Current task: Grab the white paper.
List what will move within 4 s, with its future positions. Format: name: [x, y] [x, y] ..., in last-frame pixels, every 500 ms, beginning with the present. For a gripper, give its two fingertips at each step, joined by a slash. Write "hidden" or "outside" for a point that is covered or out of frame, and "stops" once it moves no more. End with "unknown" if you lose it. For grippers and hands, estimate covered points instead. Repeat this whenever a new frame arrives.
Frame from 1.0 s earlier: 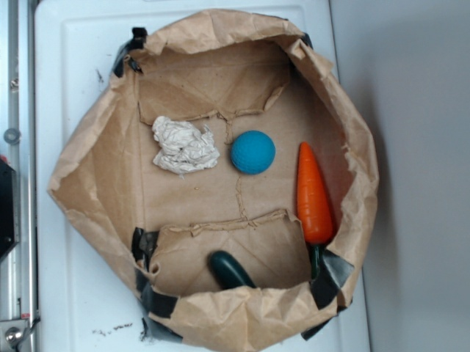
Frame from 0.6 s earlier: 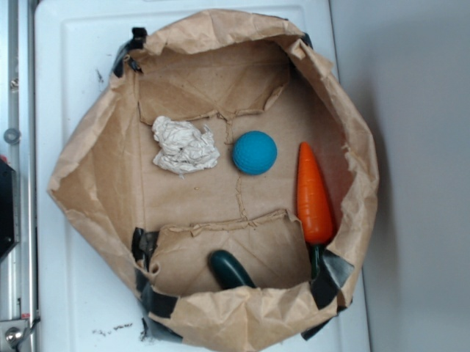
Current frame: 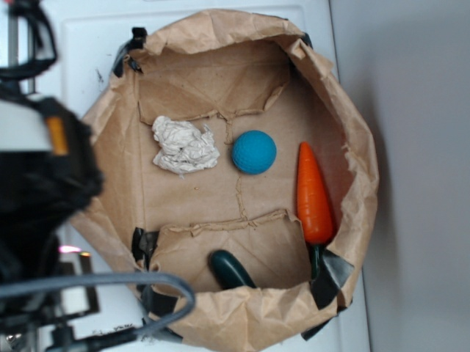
black robot gripper: [50, 121]/[46, 253] [161, 106]/[146, 241] [192, 101]/[176, 235] [197, 89]/[182, 213] [201, 77]/[187, 192] [203, 91]/[187, 195] [202, 120]/[187, 193] [215, 135]/[204, 193] [234, 106]/[223, 201]

